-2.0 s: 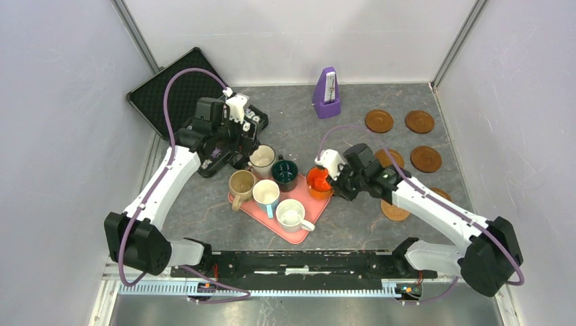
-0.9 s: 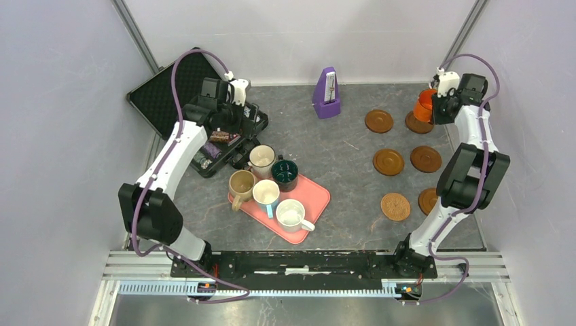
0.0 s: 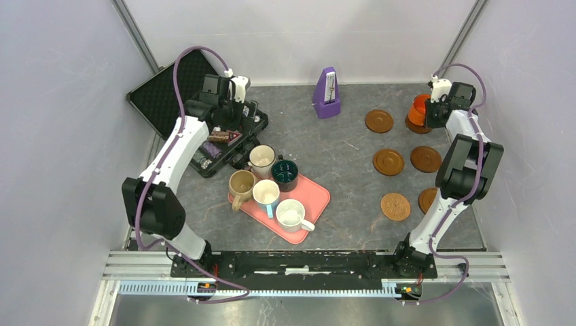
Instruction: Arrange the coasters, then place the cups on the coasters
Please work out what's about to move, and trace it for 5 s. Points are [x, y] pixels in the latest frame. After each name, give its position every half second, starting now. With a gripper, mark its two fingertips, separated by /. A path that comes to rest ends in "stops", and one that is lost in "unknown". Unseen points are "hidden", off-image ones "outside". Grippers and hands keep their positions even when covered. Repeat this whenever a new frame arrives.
wide white mug: [292, 216] [292, 216] [292, 216] [292, 216] [292, 216] [292, 216] [291, 216] [291, 216] [290, 214] [292, 212] [314, 197]
robot's left gripper: [229, 122]/[253, 129] [229, 120]/[253, 127] [229, 120]/[253, 127] [230, 121]/[253, 128] [227, 123]/[250, 129] [218, 136]/[242, 142] [216, 147]/[240, 153] [214, 153]/[238, 159] stops
robot's right gripper: [426, 123]/[429, 122] [426, 125]/[430, 124] [428, 125]/[431, 125] [426, 124]/[439, 122] [428, 107]/[454, 99] [350, 164]/[362, 144] [327, 229]/[326, 204] [308, 235]/[309, 211] [308, 225]/[310, 211] [307, 221]/[308, 214] [330, 207]/[331, 203]

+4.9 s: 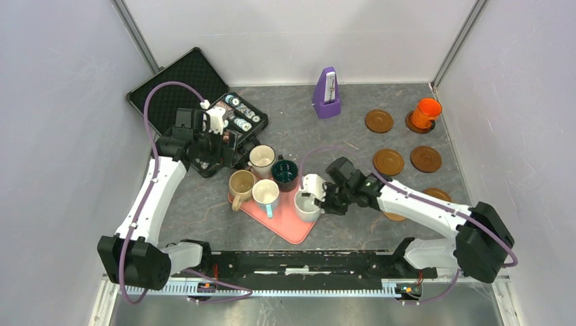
wide white mug: [308, 206] [352, 139] [419, 151] [434, 189] [437, 194] [438, 198] stops
robot's left gripper: [212, 153]/[237, 159] [222, 134]/[245, 140] [229, 119]/[250, 125] [236, 111]/[256, 116] [238, 111]/[258, 115] [238, 112]/[258, 116] [238, 112]/[258, 117] [237, 112]/[257, 117] [237, 112]/[257, 117] [237, 114]/[257, 118] [235, 122]/[256, 127]
robot's right gripper: [325, 211]/[326, 207] [365, 152]/[367, 150] [427, 168]/[430, 167] [442, 207]/[445, 207] [448, 214]/[452, 213] [443, 217]/[447, 217] [444, 214]/[448, 214] [444, 214]/[448, 214] [440, 213]/[451, 212] [438, 211]/[465, 205] [421, 156]/[445, 143]

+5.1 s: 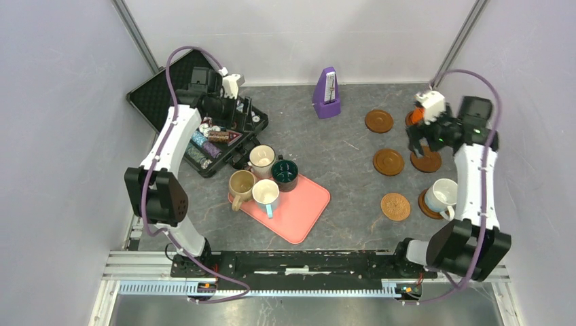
dark green mug: [284, 175] [284, 175] [284, 175] [285, 175] [286, 177] [287, 179] [289, 182] [288, 184] [290, 189] [316, 188] [368, 175]
robot's left gripper: [233, 125]/[254, 129] [223, 134]/[244, 140] [221, 134]/[243, 140] [220, 135]/[242, 141] [218, 137]/[240, 142] [218, 139]/[240, 144] [217, 140]/[240, 145] [216, 140]/[239, 146] [215, 140]/[238, 146] [216, 142]/[239, 148] [223, 142]/[244, 147]
robot's right gripper: [408, 146]/[431, 131] [326, 156]/[332, 133] [288, 143]/[295, 124] [278, 150]/[286, 134] [275, 155]/[284, 140] [293, 166]/[299, 156] [315, 171]/[318, 156] [305, 191]/[302, 172] [301, 189]/[300, 182] [336, 185]/[337, 182] [385, 186]/[387, 183]

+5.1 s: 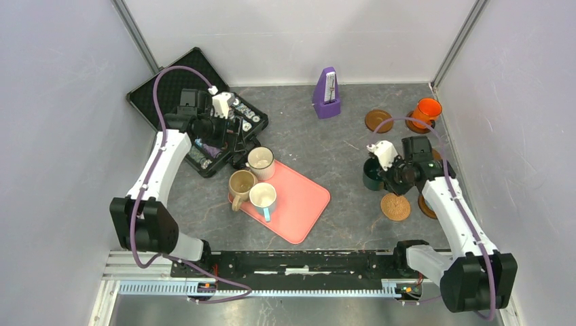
dark green mug: [375, 174] [398, 190] [398, 194] [397, 198] stops
robot's left gripper: [223, 142]/[245, 147] [225, 142]/[246, 147] [226, 141]/[247, 146] [227, 141]/[247, 146] [227, 141]/[247, 146] [227, 141]/[248, 146] [228, 138]/[248, 144] [228, 138]/[248, 143] [228, 138]/[248, 143] [228, 139]/[248, 144] [225, 160]/[241, 173]
robot's right gripper: [388, 188]/[391, 186] [412, 204]/[414, 202] [410, 212]/[413, 210] [410, 214]/[413, 212] [410, 217]/[414, 212] [409, 223]/[418, 210] [420, 207]/[428, 197] [415, 216]/[425, 205] [412, 223]/[425, 208] [423, 173]/[442, 153] [371, 151]/[386, 131]

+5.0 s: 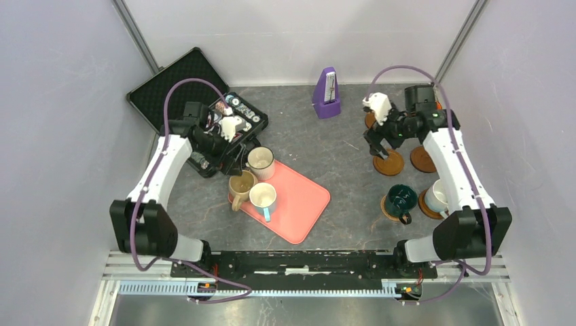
light blue mug with white inside: [264, 199] [264, 199] [264, 199] [264, 199] [264, 199] [269, 196] [276, 193] [282, 191] stops
robot's left gripper: [225, 160]/[241, 173] [230, 188]/[235, 211] [240, 182]/[245, 208] [246, 181]/[252, 207] [251, 182]/[256, 209] [256, 182]/[262, 208] [264, 180]/[270, 205] [269, 178]/[276, 203] [249, 171]/[261, 196] [209, 157]/[234, 172] [203, 158]/[229, 171]
robot's right gripper: [371, 151]/[385, 132] [359, 159]/[373, 141] [360, 162]/[374, 144] [360, 165]/[375, 147] [362, 166]/[376, 148] [362, 166]/[376, 147] [362, 167]/[376, 148] [360, 165]/[375, 147] [326, 192]/[334, 172] [291, 211]/[300, 189] [287, 208]/[299, 188]

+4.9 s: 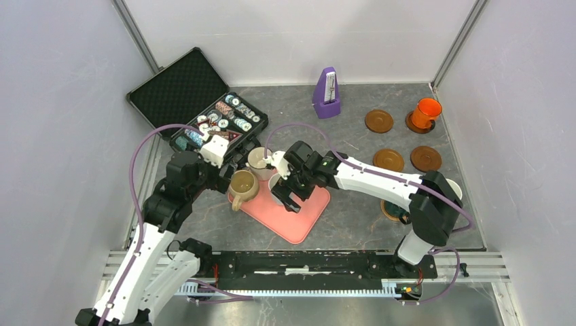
light blue mug with white inside: [282, 188] [282, 187] [281, 186] [303, 162] [341, 121] [422, 132] [428, 147] [435, 151] stops
robot's left gripper: [203, 158]/[229, 171] [204, 159]/[230, 172] [207, 160]/[233, 173] [212, 161]/[236, 175] [225, 147]/[247, 162] [231, 142]/[253, 156] stops
robot's right gripper: [287, 209]/[299, 189] [292, 197]/[301, 183] [294, 197]/[300, 187] [299, 192]/[300, 189] [346, 133]/[349, 131] [434, 147]/[437, 146] [432, 161]/[435, 161] [439, 165]/[442, 165] [438, 160]/[441, 160] stops

